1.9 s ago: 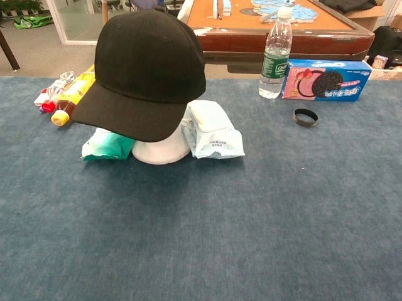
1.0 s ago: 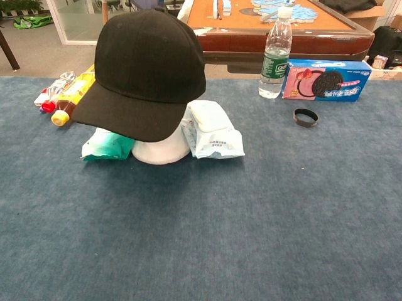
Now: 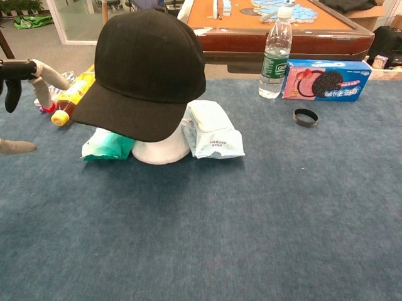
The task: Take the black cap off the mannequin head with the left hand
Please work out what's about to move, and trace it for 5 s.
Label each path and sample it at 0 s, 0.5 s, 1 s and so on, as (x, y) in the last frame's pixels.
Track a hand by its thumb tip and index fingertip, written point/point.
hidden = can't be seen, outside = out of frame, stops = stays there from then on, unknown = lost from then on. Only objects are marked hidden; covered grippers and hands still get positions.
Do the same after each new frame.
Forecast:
black baseball cap: (144, 77) (144, 77) (146, 76) (150, 74) (149, 75) (148, 75) (148, 74) (148, 69) (146, 64) (148, 54) (147, 51)
left robot hand: (36, 147)/(68, 87) (55, 147)/(82, 95) (72, 145)/(95, 97) (84, 145)/(106, 98) (83, 146)/(106, 97) (92, 143)/(115, 94) (101, 132)/(120, 83) (104, 118)/(117, 70) (101, 100)/(115, 69) (99, 85)/(111, 72) (98, 72)/(109, 63)

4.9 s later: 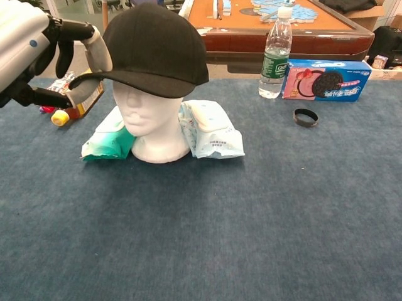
black baseball cap: (148, 53) (144, 46) (141, 40) (139, 34) (137, 24) (137, 15) (125, 12) (84, 35) (44, 72) (23, 105) (17, 125)
left robot hand: (99, 79)/(109, 70) (95, 45)/(106, 36) (93, 21)/(104, 16) (92, 2)/(104, 0) outside outside outside outside (24, 0)/(36, 0) outside outside

